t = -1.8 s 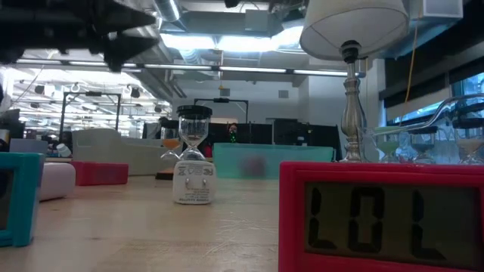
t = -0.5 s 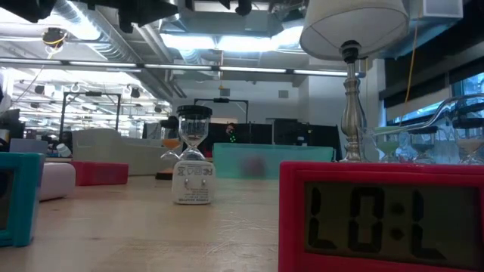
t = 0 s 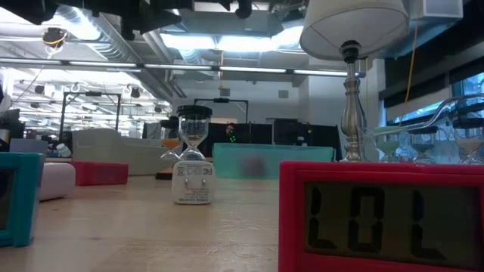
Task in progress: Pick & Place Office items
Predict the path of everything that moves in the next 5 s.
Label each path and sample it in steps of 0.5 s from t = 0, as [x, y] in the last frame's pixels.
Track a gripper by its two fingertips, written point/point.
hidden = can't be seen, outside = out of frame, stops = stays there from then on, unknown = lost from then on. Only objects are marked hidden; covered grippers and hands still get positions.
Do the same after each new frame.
robot's left gripper: [181, 18]/[189, 5] [183, 25]/[192, 12] [183, 33]/[192, 20] [180, 44]/[191, 36] [188, 46]/[195, 39] [189, 46]/[193, 41] [190, 45]/[194, 41] [192, 45]/[192, 45] [189, 58]/[193, 55] [175, 37]/[175, 29] [161, 36]/[162, 28]
robot's right gripper: outside outside/[188, 8] [180, 2]/[192, 13] [183, 17]/[194, 27] [180, 21]/[190, 31] [180, 22]/[191, 32] [178, 22]/[191, 35] [179, 29]/[198, 42] [220, 14]/[234, 25] outside outside

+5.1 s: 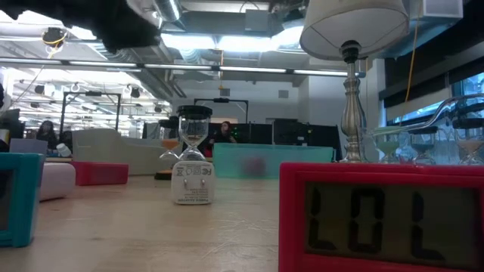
hourglass with orange sand: [172, 149] [172, 149] [172, 149] [172, 149] [181, 149] [197, 150] stops
robot's left gripper: [159, 44]/[160, 35] [168, 79]/[169, 72] [194, 108]/[192, 108] [206, 136]/[201, 137] [202, 160]/[194, 163] [207, 161]/[198, 166] [201, 165]/[191, 168] [198, 173]/[188, 176] [186, 168]/[176, 169] [176, 166]/[161, 167] [182, 163]/[169, 167]
robot's right gripper: outside [360, 1]/[351, 18] [370, 39]/[360, 52] [381, 55]/[371, 65] stops

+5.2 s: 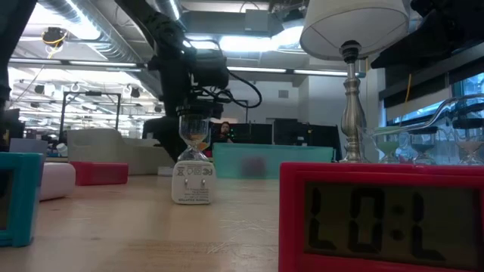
robot's left gripper: [194, 165]/[183, 169] [187, 173]/[179, 175] [185, 175]/[180, 176] [192, 148]/[190, 148] [164, 106]/[167, 106] [127, 145]/[132, 145] [128, 148]/[135, 149] [144, 129]/[150, 127] [149, 120]/[153, 112] [139, 112]/[144, 106] [115, 128]/[120, 125]
robot's right gripper: [380, 56]/[371, 66] [380, 56]/[371, 66] [380, 56]/[371, 66] [380, 56]/[371, 66] [379, 58]/[371, 67] [372, 65]/[372, 70] stops

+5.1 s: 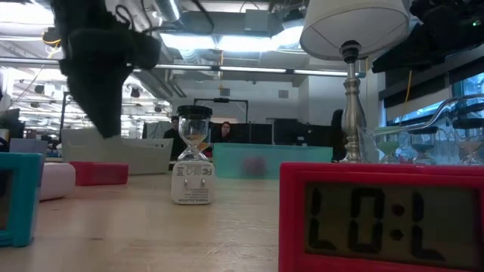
small red digital clock: [99, 173] [99, 173] [98, 173] [149, 113] [225, 101] [240, 135] [245, 158] [247, 165] stops
robot's left gripper: [107, 137]/[114, 135] [93, 169]/[106, 183] [96, 176]/[102, 183] [147, 125]/[149, 124] [235, 92]/[245, 90] [238, 139]/[247, 138] [238, 151]/[248, 151] [237, 151]/[248, 151] [247, 118]/[258, 113] [228, 92]/[230, 87] [202, 97]/[206, 95]

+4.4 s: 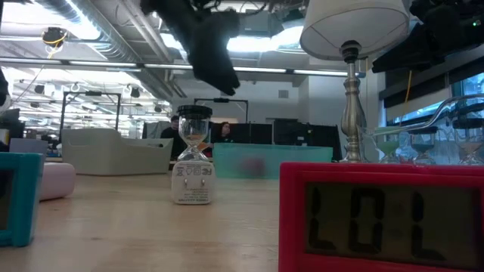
black-capped hourglass with pale sand: [194, 148] [194, 148] [194, 148] [194, 148] [194, 148] [195, 146] [199, 143] [212, 122] [251, 45] [232, 13] [239, 2]
robot's left gripper: [231, 93]/[235, 87] [203, 96]/[208, 95] [187, 100]/[181, 88] [201, 94]/[188, 84] [204, 116]/[194, 105] [203, 131]/[193, 124] [197, 133]/[193, 128] [217, 107]/[218, 102] [245, 35]/[251, 23] [221, 10]/outside outside
robot's right gripper: [373, 65]/[372, 70] [373, 65]/[372, 70] [373, 65]/[372, 70] [373, 65]/[372, 70] [373, 65]/[372, 70] [373, 65]/[372, 70] [373, 65]/[372, 70] [373, 65]/[372, 70] [372, 65]/[372, 70] [365, 41]/[368, 60] [346, 1]/[346, 26]

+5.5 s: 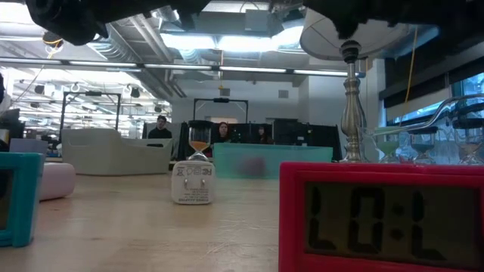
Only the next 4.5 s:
robot's right gripper: outside/[303, 2] outside/[261, 1] outside/[259, 10] [266, 1]/[269, 16] outside/[266, 14] outside outside/[250, 3] outside outside outside

